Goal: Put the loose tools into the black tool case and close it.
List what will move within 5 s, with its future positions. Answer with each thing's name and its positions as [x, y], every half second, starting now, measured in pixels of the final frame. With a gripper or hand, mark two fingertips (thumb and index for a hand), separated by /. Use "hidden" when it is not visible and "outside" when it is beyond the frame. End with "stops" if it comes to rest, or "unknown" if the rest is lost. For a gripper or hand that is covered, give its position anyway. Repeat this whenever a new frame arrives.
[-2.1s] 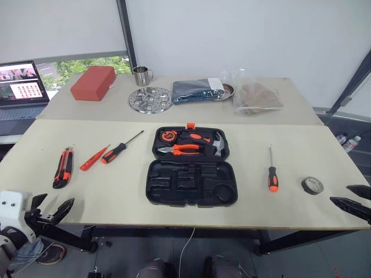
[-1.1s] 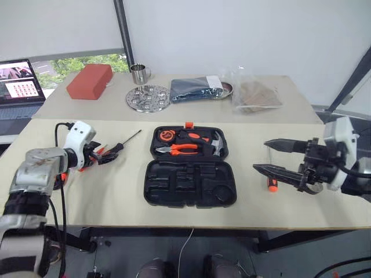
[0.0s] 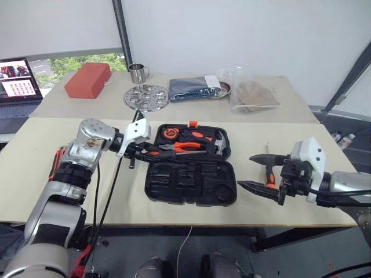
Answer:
black tool case: [191, 164] [194, 164] [196, 164] [197, 164] [198, 164] [199, 163] [199, 163] [200, 163] [200, 163] [199, 163] [196, 163]
black and orange screwdriver: [173, 153] [181, 160] [184, 161] [186, 163] [188, 164] [191, 162] [192, 161] [193, 162] [194, 163] [192, 162] [188, 163]
black and orange screwdriver: [270, 170] [272, 170] [274, 171] [276, 171] [276, 171] [277, 171] [277, 171] [278, 172] [279, 173] [278, 172] [274, 171]
orange and black utility knife: [58, 166] [63, 164] [66, 163] [68, 162] [68, 161] [69, 161] [69, 161] [70, 161] [71, 161] [70, 161] hidden
left gripper: [162, 151]/[162, 160] [169, 158]/[168, 165] [176, 159]/[175, 165] [184, 160]/[182, 166] [188, 162]/[187, 166] [190, 161]/[188, 165] [192, 157]/[190, 161] [191, 156]/[189, 159] [190, 159]/[188, 162] [188, 147]/[185, 156] [177, 135]/[177, 159]
right gripper: [249, 158]/[237, 182] [250, 157]/[238, 181] [250, 156]/[237, 179] [251, 155]/[237, 178] [250, 156]/[235, 178] [250, 155]/[235, 178] [251, 155]/[236, 177] [255, 158]/[239, 178] [261, 164]/[245, 182] [282, 155]/[260, 168] [300, 174]/[274, 175]

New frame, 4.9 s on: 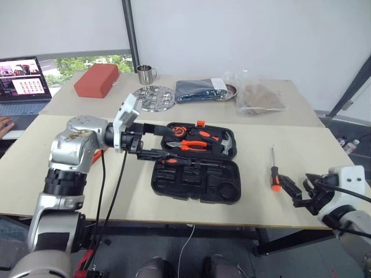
black tool case: [197, 163] [194, 164] [190, 163] [194, 163] [192, 163] [190, 163] [189, 163] [196, 163] [189, 164] [191, 163] [193, 164]
black and orange screwdriver: [188, 162] [187, 164] [181, 164] [186, 163] [184, 163] [182, 164] [181, 164] [188, 162] [182, 164] [183, 163] [185, 163]
black and orange screwdriver: [275, 171] [272, 171] [246, 138] [201, 167] [201, 171] [199, 171] [197, 171] [203, 171] [198, 172] [199, 171] [202, 172]
orange voltage tester pen: [96, 155] [94, 158] [89, 162] hidden [90, 159] [89, 160] [87, 160] [99, 155] [90, 159] [123, 163] [167, 167]
orange and black utility knife: hidden hidden hidden hidden hidden hidden hidden [68, 163] [58, 169] [61, 167] [63, 166]
left gripper: [176, 132]/[177, 155] [178, 147]/[178, 173] [163, 154]/[163, 179] [159, 161]/[158, 185] [159, 158]/[159, 182] [131, 163]/[137, 183] [103, 169]/[116, 185] [59, 170]/[81, 181] [90, 151]/[103, 160] [130, 155]/[131, 160] [173, 160]/[171, 166]
right gripper: [306, 174]/[278, 175] [277, 174]/[259, 177] [255, 145]/[246, 149] [210, 162]/[209, 172] [206, 153]/[204, 177] [203, 148]/[200, 166] [199, 143]/[196, 156] [206, 145]/[199, 169] [216, 150]/[205, 173] [233, 158]/[219, 181] [237, 165]/[223, 187]
human hand: [14, 124]/[12, 119] [12, 127]/[9, 122] [5, 131]/[2, 127] outside outside outside outside [8, 123]/[5, 119] outside outside outside

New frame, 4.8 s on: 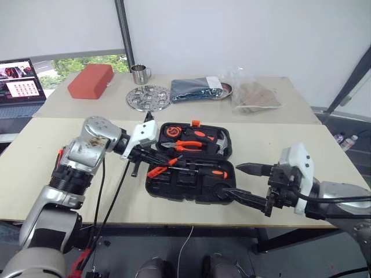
black and orange screwdriver: [184, 163] [188, 163] stops
orange voltage tester pen: [164, 167] [170, 169] [176, 173] stops
orange and black utility knife: [61, 167] [66, 164] [65, 164] [64, 164] [66, 163] [68, 162] [67, 163] [67, 162] [69, 162] [84, 152] [107, 137]
left gripper: [172, 159]/[170, 166] [176, 162]/[174, 167] [184, 170]/[181, 176] [186, 160]/[179, 176] [186, 166]/[182, 174] [185, 170]/[183, 173] [176, 162]/[175, 169] [143, 153]/[146, 164] [86, 162]/[92, 164] [78, 155]/[86, 157] [104, 138]/[111, 144]
right gripper: [235, 167]/[222, 189] [240, 162]/[225, 182] [242, 165]/[225, 184] [243, 165]/[225, 184] [243, 164]/[225, 182] [241, 164]/[224, 183] [245, 167]/[228, 187] [242, 166]/[226, 186] [216, 158]/[206, 181] [210, 159]/[202, 183] [216, 166]/[207, 189]

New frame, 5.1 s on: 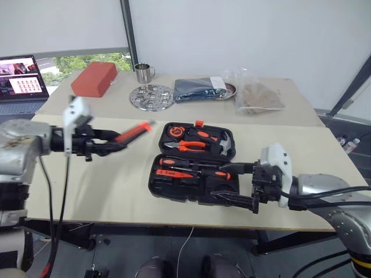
orange and black utility knife: [128, 137] [168, 171] [186, 187] [187, 188] stops
roll of black tape: hidden [314, 186] [316, 187] [317, 188] [316, 187] hidden hidden [317, 188] [284, 183] [244, 180] [238, 186]
left gripper: [122, 136]/[127, 146] [161, 167]/[161, 180] [181, 179]/[178, 196] [182, 175]/[179, 188] [179, 184]/[177, 189] [185, 167]/[182, 175] [190, 160]/[186, 178] [193, 160]/[186, 188] [187, 162]/[180, 188] [180, 165]/[174, 189] [168, 165]/[164, 180]
right gripper: [219, 168]/[210, 193] [228, 169]/[216, 192] [232, 169]/[218, 191] [232, 170]/[217, 191] [233, 172]/[217, 192] [268, 183]/[248, 199] [301, 188]/[279, 198] [318, 191]/[295, 196] [281, 182]/[270, 188] [240, 179]/[237, 183] [245, 176]/[243, 179]

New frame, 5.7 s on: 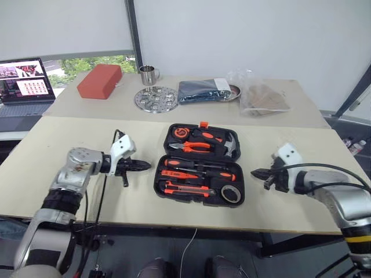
black tool case: [200, 165] [199, 173] [198, 182] [198, 182] [197, 178] [201, 159] [202, 154] [203, 167] [207, 168] [212, 170] [220, 172]
black and orange screwdriver: [192, 164] [190, 173] [188, 181] [188, 181] [187, 179] [191, 166] [193, 154] hidden hidden hidden hidden
black and orange screwdriver: [208, 174] [207, 182] [207, 191] [206, 191] [205, 188] [208, 172] [209, 160] hidden hidden hidden hidden
orange voltage tester pen: [181, 174] [179, 184] [177, 194] [177, 194] [176, 191] [180, 176] [183, 164] hidden hidden hidden hidden
orange and black utility knife: [189, 189] [187, 200] [187, 211] [186, 211] [186, 207] [191, 189] [190, 178] [185, 180] hidden hidden hidden
roll of black tape: [231, 194] [232, 204] [233, 214] [233, 214] [232, 209] [234, 189] [230, 180] [225, 184] hidden hidden hidden
left gripper: [151, 165]/[151, 167] [154, 175]/[153, 178] [154, 177]/[153, 181] [162, 147]/[160, 150] [162, 146]/[160, 149] [162, 132]/[162, 136] [153, 131]/[156, 137] [137, 143]/[144, 151] [154, 137]/[156, 142] [174, 140]/[174, 143] [192, 153]/[191, 156]
right gripper: [252, 171]/[251, 173] [245, 179]/[244, 182] [246, 179]/[242, 183] [246, 142]/[233, 149] [235, 152]/[233, 156] [242, 138]/[240, 143] [256, 138]/[249, 144] [257, 175]/[248, 184] [234, 202]/[232, 206] [241, 186]/[240, 188] [248, 184]/[247, 186]

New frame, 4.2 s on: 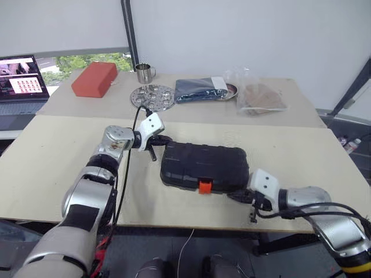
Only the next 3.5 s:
black tool case: [205, 167] [217, 171] [222, 173] [224, 173] [224, 173] [220, 173] [216, 171] [211, 166]
left gripper: [172, 139]/[172, 142] [176, 141]/[175, 144] [203, 161]/[202, 164] [214, 170]/[213, 172] [219, 171]/[218, 173] stops
right gripper: [228, 194]/[227, 196] [250, 181]/[249, 182] [246, 187]/[245, 189] [248, 202]/[247, 203] [243, 188]/[242, 191] [248, 208]/[248, 210] [234, 191]/[232, 193] [227, 171]/[226, 174]

